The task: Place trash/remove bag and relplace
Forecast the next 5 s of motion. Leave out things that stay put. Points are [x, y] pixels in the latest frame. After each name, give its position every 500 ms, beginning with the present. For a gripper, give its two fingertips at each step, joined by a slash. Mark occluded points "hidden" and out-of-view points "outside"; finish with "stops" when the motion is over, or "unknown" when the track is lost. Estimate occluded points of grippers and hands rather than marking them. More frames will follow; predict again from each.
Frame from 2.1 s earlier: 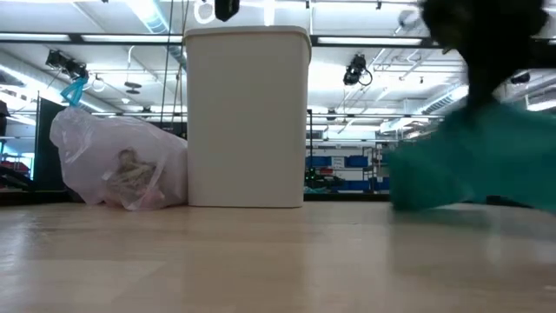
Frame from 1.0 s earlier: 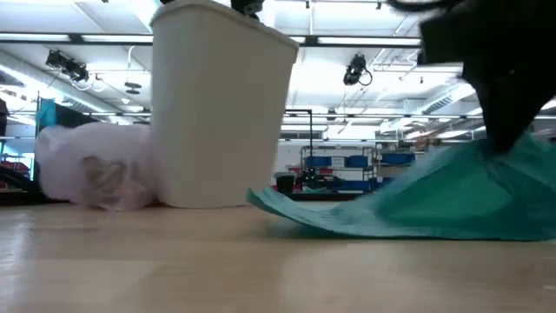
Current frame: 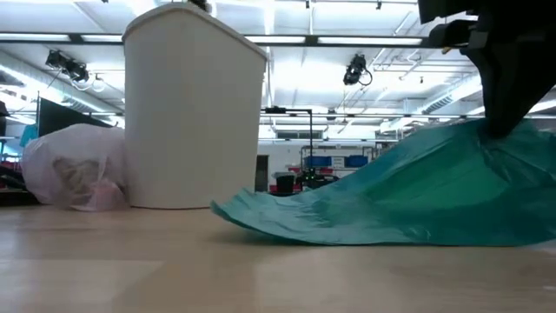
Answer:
white plastic trash bin: [193, 109] [200, 108] [207, 107] [216, 107] [229, 110] [240, 113] [275, 111] [308, 106] [335, 105] [364, 107] [384, 110]
green trash bag: [439, 189] [434, 187] [430, 186] [424, 185] [415, 184] [411, 183] [433, 183] [439, 183] [450, 183] [454, 183] [444, 191]
robot's left gripper: [208, 14]/[209, 14] [137, 49]/[137, 49] [117, 84]/[118, 84] [192, 71]/[193, 71] [157, 33]/[157, 33] [150, 63]/[150, 63] [195, 95]/[195, 95] [220, 104]/[220, 104] [215, 137]/[216, 137] [272, 152]/[272, 152] [257, 128]/[257, 128]
robot's right gripper: [506, 110]/[506, 110] [498, 108]/[498, 108] [505, 105]/[505, 105] [501, 105]/[501, 105] [490, 104]/[490, 104] [482, 104]/[482, 104] [536, 95]/[536, 95] [548, 89]/[548, 89] outside outside [544, 87]/[544, 87]

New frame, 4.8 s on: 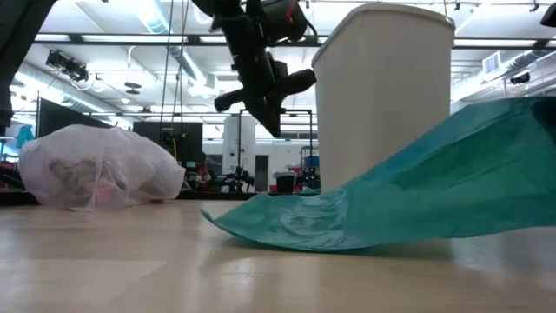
green trash bag: [451, 183] [434, 203] [408, 222] [343, 235] [304, 181] [308, 181] [308, 181] [308, 181] [307, 181] [318, 169] [350, 139]
robot's left gripper: [277, 136]/[277, 136] [221, 100]/[222, 100] [198, 113]/[198, 112] [232, 140]/[232, 139] [293, 115]/[293, 113] [296, 101]/[296, 99] [292, 114]/[285, 91] [317, 123]/[309, 92] [288, 135]/[275, 98] [311, 137]/[305, 116] [321, 63]/[320, 59]
robot's right gripper: outside [521, 103]/[521, 103] outside [459, 133]/[459, 133] [380, 87]/[380, 87] [383, 88]/[383, 88] [384, 88]/[384, 88] [383, 88]/[383, 88] [382, 89]/[382, 89] [375, 90]/[375, 90] [387, 92]/[387, 92]

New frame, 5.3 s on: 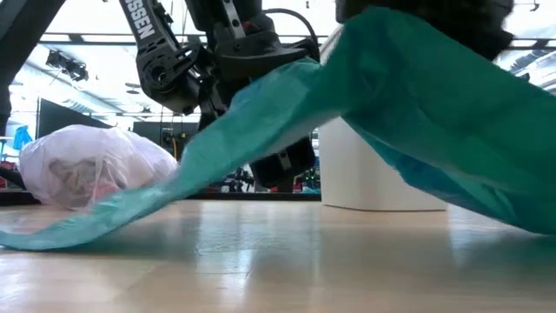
green trash bag: [369, 122] [376, 122] [326, 166] [325, 183] [347, 195] [356, 188] [361, 193] [330, 207] [300, 201] [308, 199] [316, 197]
robot's left gripper: [295, 52]/[295, 51] [315, 69]/[314, 65] [318, 86]/[308, 56] [330, 100]/[330, 99] [335, 157]/[335, 157] [330, 169]/[330, 169] [330, 166]/[330, 166] [301, 170]/[301, 170] [278, 166]/[278, 166] [288, 155]/[288, 155] [293, 151]/[293, 151]
robot's right gripper: [432, 119]/[432, 119] [510, 142]/[510, 142] [521, 148]/[521, 148] [523, 148]/[523, 148] outside outside outside [483, 76]/[485, 82] [422, 72]/[426, 76] [370, 92]/[372, 96] [333, 125]/[335, 128]

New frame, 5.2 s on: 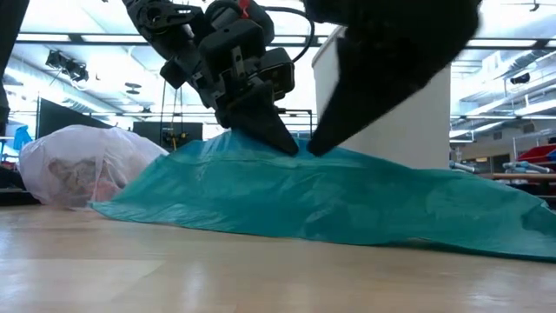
green trash bag: [320, 197] [317, 195] [314, 193] [311, 191] [304, 193] [298, 195] [293, 194] [289, 190] [280, 185] [282, 184] [290, 195]
robot's left gripper: [293, 151]/[293, 151] [292, 151]/[292, 151] [292, 151]/[292, 150] [295, 146]/[295, 146] [294, 152]/[294, 152] [285, 160]/[285, 160] [290, 156]/[290, 156] [289, 153]/[289, 153] [300, 143]/[300, 142] [294, 159]/[294, 159] [289, 169]/[289, 169]
robot's right gripper: [304, 120]/[307, 123] [301, 140]/[304, 141] [300, 147]/[304, 148] [333, 180]/[333, 180] [277, 125]/[279, 129] [282, 118]/[285, 125] [315, 148]/[315, 149] [321, 166]/[322, 167] [336, 184]/[337, 184] [320, 166]/[320, 166] [431, 154]/[431, 154]

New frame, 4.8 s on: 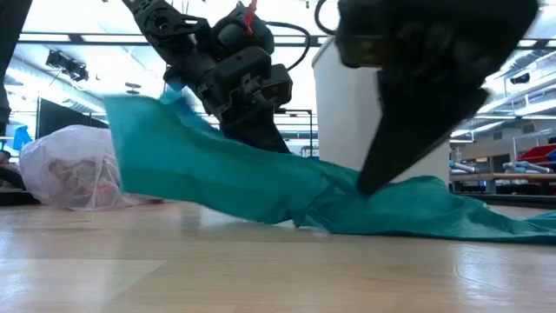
green trash bag: [294, 185] [284, 210] [282, 216] [283, 217] [284, 216] [287, 213] [295, 207] [291, 208] [292, 211] [294, 215] [295, 215]
robot's left gripper: [291, 165]/[291, 165] [280, 178]/[280, 178] [271, 184]/[271, 184] [271, 184]/[271, 184] [279, 179]/[279, 178] [289, 170]/[289, 170] [292, 167]/[292, 167] [280, 181]/[280, 181] [279, 185]/[279, 185] [273, 207]/[273, 207] [282, 201]/[282, 201]
robot's right gripper: [359, 157]/[359, 157] outside [408, 97]/[410, 112] [321, 144]/[326, 154] [344, 162]/[339, 164] [354, 189]/[349, 186] [346, 183]/[346, 183] [409, 182]/[409, 182] [454, 155]/[454, 157] [290, 115]/[298, 137] [324, 129]/[315, 135]

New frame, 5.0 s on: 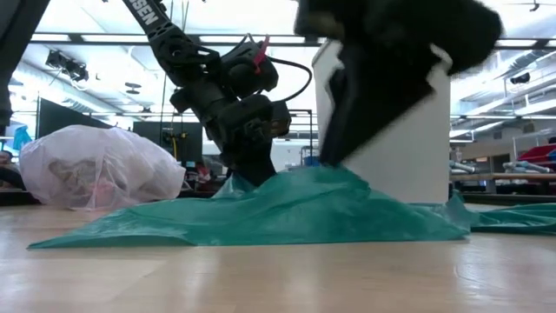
green trash bag: [295, 215] [297, 216] [297, 215] [309, 199] [350, 162] [364, 222] [369, 243] [346, 230] [294, 200] [268, 171] [296, 134]
robot's left gripper: [282, 201]/[282, 201] [289, 195]/[289, 195] [290, 195]/[290, 195] [289, 195]/[289, 195] [289, 196]/[289, 196] [279, 204]/[279, 204] [273, 198]/[273, 198] [273, 155]/[273, 155] [276, 92]/[275, 92] [276, 60]/[276, 60] outside
robot's right gripper: [324, 129]/[315, 135] [322, 148]/[316, 150] [329, 152]/[321, 158] [358, 149]/[358, 149] outside outside [475, 38]/[471, 63] [368, 46]/[370, 54] [416, 58]/[415, 63] [405, 35]/[410, 39] outside/[392, 4]

